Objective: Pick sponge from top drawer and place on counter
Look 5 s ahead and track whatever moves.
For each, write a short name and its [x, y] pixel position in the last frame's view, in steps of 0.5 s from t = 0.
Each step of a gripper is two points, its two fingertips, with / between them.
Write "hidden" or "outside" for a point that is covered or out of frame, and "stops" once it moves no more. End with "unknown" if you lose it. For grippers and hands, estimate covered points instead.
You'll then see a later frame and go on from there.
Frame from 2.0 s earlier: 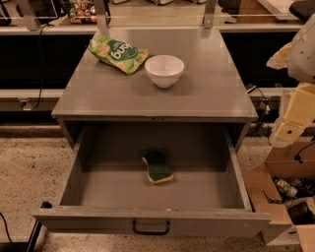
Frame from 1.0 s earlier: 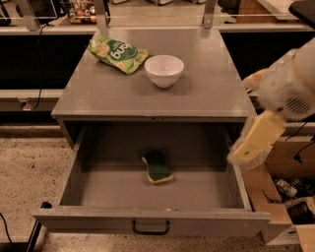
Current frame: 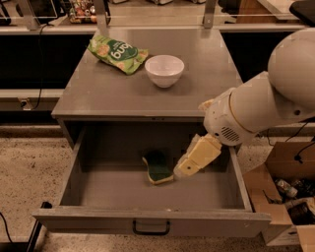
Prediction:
green and yellow sponge: [157, 167] [157, 167] [157, 167] [157, 167] [157, 167] [157, 167] [157, 167] [157, 167] [157, 167] [154, 169] [145, 174]
robot gripper with yellowish fingers: [176, 174]/[199, 107] [172, 183]/[198, 121] [166, 180]/[196, 125] [161, 173]/[191, 123] [156, 177]/[187, 130] [151, 187]/[182, 141] [146, 197]/[178, 152] [141, 194]/[174, 154] [137, 191]/[171, 157] [134, 187]/[164, 159] [134, 181]/[153, 163]

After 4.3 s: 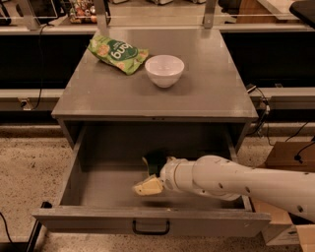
green and yellow sponge: [157, 167] [148, 172] [139, 177] [133, 177] [136, 169] [140, 157] [148, 138] [156, 119] [169, 107] [184, 98] [199, 89]
robot gripper with yellowish fingers: [134, 189]/[168, 158] [134, 183]/[157, 162] [134, 177]/[145, 165] [134, 171]/[137, 165] [136, 163]/[138, 157] [140, 151]/[141, 145] [147, 131]/[148, 126] [154, 111]/[156, 106] [167, 98]/[169, 93] [184, 88]/[185, 84] [200, 78]/[202, 74]

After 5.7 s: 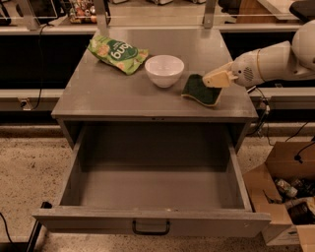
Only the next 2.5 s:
robot gripper with yellowish fingers: [203, 80]/[205, 76] [203, 81]/[205, 77] [202, 81]/[210, 72] [200, 82]/[216, 64] [198, 83]/[222, 57] [209, 92]/[228, 54]

